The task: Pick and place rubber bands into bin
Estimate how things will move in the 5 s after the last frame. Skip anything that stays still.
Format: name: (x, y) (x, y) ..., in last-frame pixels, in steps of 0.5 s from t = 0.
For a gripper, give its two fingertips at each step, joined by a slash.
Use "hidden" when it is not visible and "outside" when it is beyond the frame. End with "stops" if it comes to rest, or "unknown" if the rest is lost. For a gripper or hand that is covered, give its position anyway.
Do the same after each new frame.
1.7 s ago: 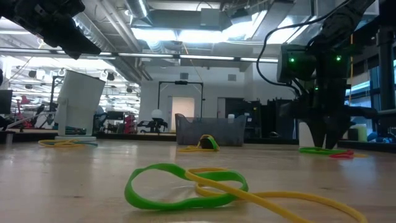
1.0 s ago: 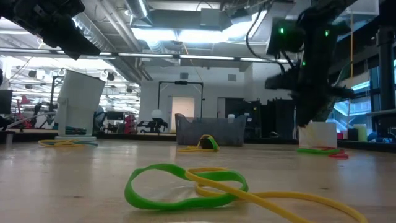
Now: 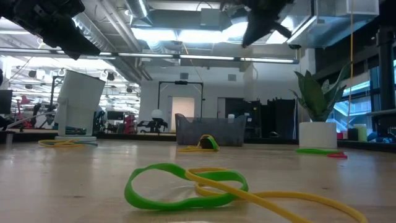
thin yellow rubber band: (249, 61) (227, 90) (213, 117) (210, 131) hidden hidden hidden hidden hidden hidden hidden
robot's left gripper: (99, 53)/(99, 53) (99, 53)/(99, 53) (99, 53)/(99, 53) (99, 53)/(99, 53) (99, 54)/(99, 53) (98, 54)/(98, 54) (113, 47)/(113, 47) (118, 43)/(118, 43) (34, 38)/(32, 37) outside outside
robot's right gripper: (241, 49)/(241, 49) (206, 71)/(206, 71) (209, 109)/(209, 109) (207, 124)/(209, 124) (209, 113)/(213, 113) (215, 59)/(217, 60) (265, 59)/(265, 59) (297, 92)/(297, 92) (292, 91)/(292, 92) stops

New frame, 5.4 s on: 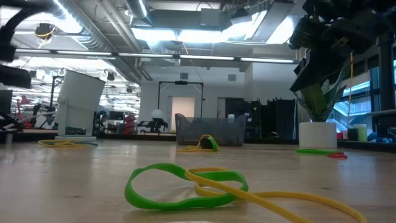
thin green rubber band: hidden hidden hidden hidden hidden (64, 28) (145, 36) (200, 77) (207, 121) hidden hidden
robot's left gripper: outside outside outside outside outside outside (140, 35)/(140, 35) (197, 75)/(197, 75) (207, 117)/(207, 117) (207, 124)/(207, 124) (205, 118)/(207, 119)
robot's right gripper: (291, 91)/(291, 91) (290, 90)/(290, 90) (290, 90)/(290, 90) (290, 89)/(289, 89) (290, 89)/(289, 90) (289, 88)/(289, 89) (282, 81)/(282, 82) (282, 81)/(282, 82) (279, 83)/(279, 84) stops

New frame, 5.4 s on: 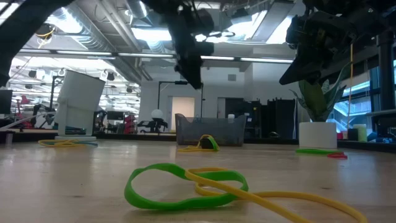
green rubber band: (212, 143) (212, 143) (212, 143) (212, 143) (212, 143) (213, 144) (213, 144) (209, 111) (206, 91) (216, 115) (221, 134)
wide black band: (207, 143) (207, 143) (207, 143) (207, 143) (207, 143) (203, 143) (199, 140) (195, 141) stops
robot's left gripper: (197, 88)/(199, 87) (178, 73)/(178, 73) (123, 80)/(123, 80) (80, 86)/(80, 86) (77, 73)/(77, 73) (74, 72)/(74, 72) (73, 71)/(72, 71) (72, 71)/(72, 71) (73, 71)/(72, 71) (85, 74)/(85, 74) (93, 77)/(93, 77)
robot's right gripper: (279, 84)/(279, 84) (279, 83)/(279, 83) (267, 64)/(267, 64) (213, 61)/(213, 62) (201, 117)/(205, 119) (206, 145)/(216, 146) (206, 148)/(210, 149) (197, 118)/(198, 118) (196, 82)/(196, 82) (208, 111)/(208, 111) (216, 141)/(217, 141)

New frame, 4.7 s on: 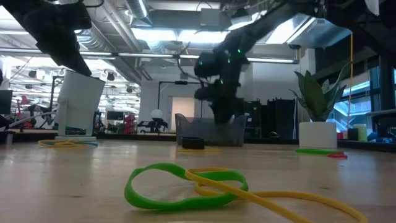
green rubber band: (222, 131) (221, 136) (221, 139) stops
robot's left gripper: (90, 75)/(90, 75) (93, 78)/(93, 78) (92, 78)/(92, 78) (89, 78)/(89, 78) (87, 73)/(86, 73) (104, 49)/(104, 49) (72, 47)/(72, 47) outside outside outside outside
robot's right gripper: (217, 132)/(217, 132) (214, 140)/(216, 141) (213, 128)/(217, 129) (216, 100)/(221, 103) (235, 79)/(240, 84) (293, 75)/(295, 82) (324, 98)/(324, 98) (318, 92)/(318, 93) (314, 88)/(314, 88) stops

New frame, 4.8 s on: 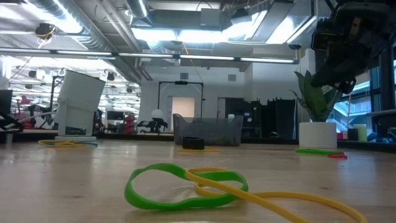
thin blue rubber band: hidden hidden hidden (199, 94) (203, 124) hidden hidden hidden hidden hidden hidden
robot's left gripper: outside (9, 57)/(9, 57) (166, 55)/(166, 55) (204, 84)/(204, 84) (205, 125)/(205, 125) (206, 128)/(207, 129) (205, 102)/(208, 102) (201, 67)/(201, 67) (141, 51)/(141, 51) (113, 76)/(113, 76) (101, 62)/(101, 62)
robot's right gripper: (312, 86)/(312, 87) (311, 86)/(311, 87) (311, 86)/(311, 87) (311, 86)/(311, 87) (308, 86)/(308, 87) (308, 87)/(308, 87) (309, 87)/(309, 88) (308, 85)/(307, 86) (301, 68)/(301, 68) outside outside

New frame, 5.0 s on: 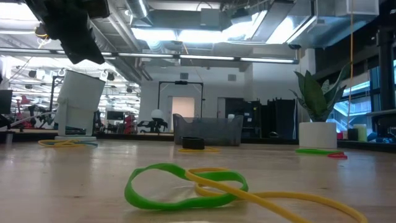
black rubber band: hidden hidden hidden hidden hidden (316, 76) (252, 48) (214, 68) (210, 113) (209, 135) (209, 138)
robot's left gripper: (101, 62)/(101, 62) (91, 57)/(91, 56) (105, 51)/(105, 51) (110, 48)/(110, 47) (107, 50)/(107, 50) (108, 33)/(108, 33) (95, 20)/(95, 20) (113, 31)/(113, 31) (118, 37)/(118, 37) stops
robot's right gripper: outside outside outside outside outside (357, 67)/(357, 68) (226, 33)/(226, 34) (210, 62)/(210, 62) (203, 120)/(203, 120) (201, 127)/(204, 128) (205, 116)/(210, 118)

